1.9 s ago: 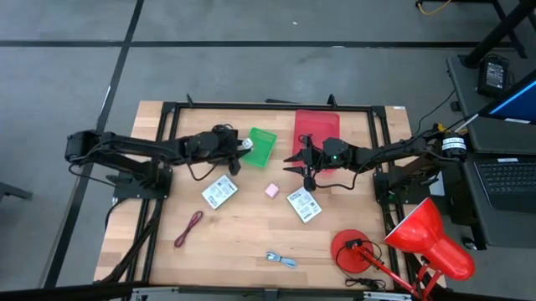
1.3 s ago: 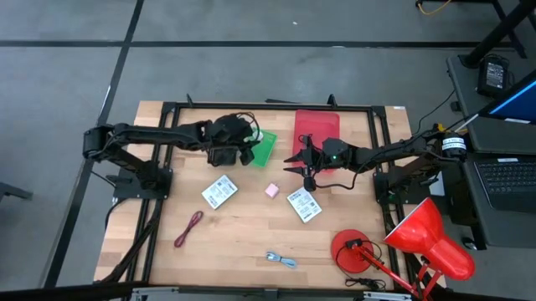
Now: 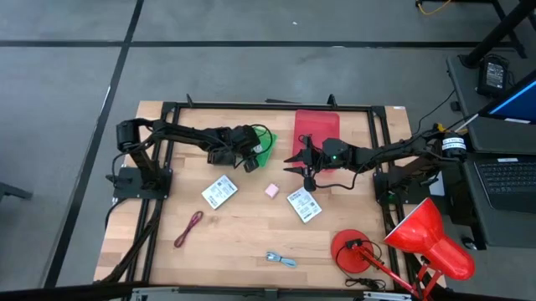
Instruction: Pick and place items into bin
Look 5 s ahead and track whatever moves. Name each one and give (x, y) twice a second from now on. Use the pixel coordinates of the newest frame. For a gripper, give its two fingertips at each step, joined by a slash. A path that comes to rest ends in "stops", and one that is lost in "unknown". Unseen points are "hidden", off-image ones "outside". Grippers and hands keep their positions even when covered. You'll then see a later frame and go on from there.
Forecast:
robot's left gripper: (255, 148)/(257, 154) (260, 143)/(263, 150) (258, 139)/(262, 147) (254, 143)/(256, 152) (237, 164)/(238, 171) (228, 184)/(228, 188) (222, 194)/(222, 196) (211, 196)/(211, 196) (207, 194)/(207, 194) (204, 192)/(204, 192) (212, 195)/(212, 195)
robot's right gripper: (284, 168)/(284, 162) (284, 168)/(284, 162) (284, 168)/(284, 163) (284, 168)/(284, 162) (284, 169)/(284, 163) (282, 179)/(281, 173) (283, 185)/(282, 179) (282, 185)/(281, 179) (282, 182)/(281, 175) (272, 182)/(271, 176) (256, 184)/(256, 178)

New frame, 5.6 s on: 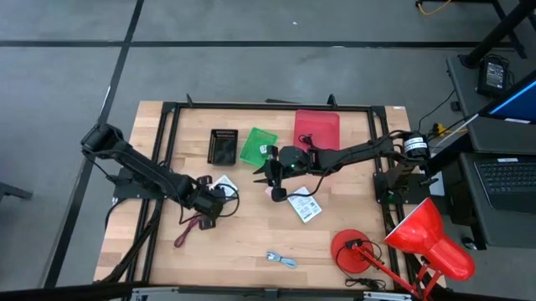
robot's left gripper: (217, 205)/(217, 205) (216, 207)/(216, 207) (215, 207)/(215, 207) (214, 208)/(214, 208) (214, 214)/(214, 214) stops
robot's right gripper: (255, 181)/(254, 175) (255, 181)/(255, 175) (256, 181)/(255, 175) (257, 182)/(256, 176) (251, 189)/(251, 183) (238, 192)/(239, 187) (236, 197)/(240, 189) (235, 199)/(240, 191) (231, 198)/(236, 189) stops

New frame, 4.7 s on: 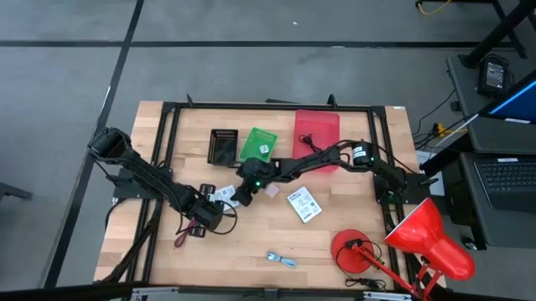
white-labelled hard drive: (220, 198) (220, 198) (220, 197) (220, 197) (220, 196) (221, 188) (236, 173) (246, 170) (248, 169) (248, 169) (244, 166)
robot's left gripper: (211, 213)/(211, 213) (211, 213)/(211, 213) (212, 212)/(212, 212) (216, 216)/(216, 216) (218, 219)/(218, 219) (216, 205)/(216, 205) (217, 189)/(217, 190) (228, 170)/(229, 177) (232, 163)/(235, 174) (237, 167)/(238, 175) (239, 171)/(239, 173)
robot's right gripper: (232, 198)/(237, 192) (232, 201)/(236, 194) (230, 206)/(233, 200) (231, 202)/(231, 202) (232, 204)/(232, 204) (234, 192)/(234, 191) (248, 174)/(248, 173) (256, 171)/(256, 170) stops

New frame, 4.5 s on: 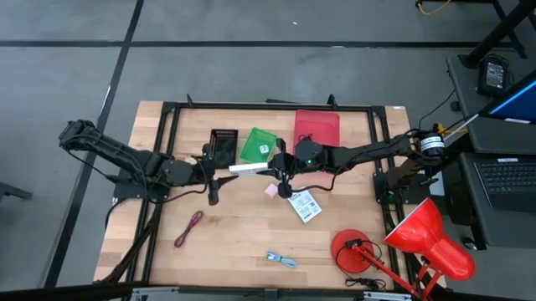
white-labelled hard drive: (248, 169) (244, 166) (240, 163) (236, 157) (229, 149) (222, 141) stops
robot's left gripper: (237, 167)/(238, 175) (239, 171)/(239, 173) (231, 164)/(231, 166) (227, 154)/(228, 156) (221, 145)/(222, 147) (213, 141)/(215, 143) (214, 146)/(215, 147) (214, 146)/(216, 147) (219, 144)/(221, 145) stops
robot's right gripper: (258, 171)/(258, 170) (258, 171)/(258, 170) (255, 168)/(255, 165) (254, 165)/(254, 162) (256, 157)/(256, 154) (267, 161)/(267, 158) (287, 171)/(287, 168) stops

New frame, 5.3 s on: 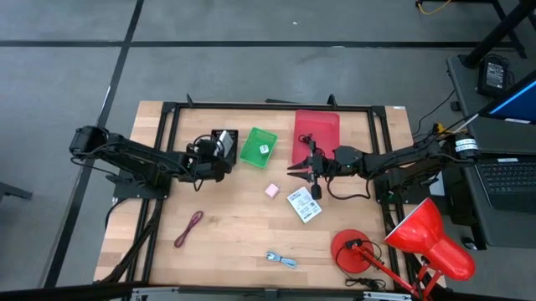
robot's left gripper: (218, 147)/(224, 150) (218, 145)/(225, 149) (225, 147)/(228, 151) (231, 182)/(231, 183) (227, 206)/(227, 206) (221, 225)/(221, 225) (198, 232)/(198, 232) (188, 230)/(190, 233) (184, 227)/(190, 234) stops
robot's right gripper: (288, 173)/(288, 170) (288, 173)/(288, 170) (288, 172)/(288, 169) (288, 176)/(287, 173) (289, 185)/(288, 182) (289, 187)/(288, 184) (287, 193)/(286, 190) (286, 198)/(285, 195) stops

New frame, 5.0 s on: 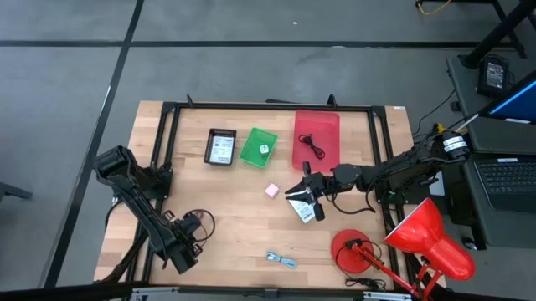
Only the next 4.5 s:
maroon coiled cable: (188, 229) (188, 228) (195, 225) (201, 223) (207, 220) (214, 218) (230, 213) (241, 199) (247, 187) (251, 183)
robot's left gripper: (183, 229)/(188, 236) (183, 230)/(187, 236) (183, 235)/(183, 235) (192, 231)/(192, 232) (206, 221)/(206, 221) (214, 219)/(214, 219) (232, 213)/(232, 214) (244, 200)/(244, 200) (249, 186)/(249, 186) (253, 184)/(253, 184)

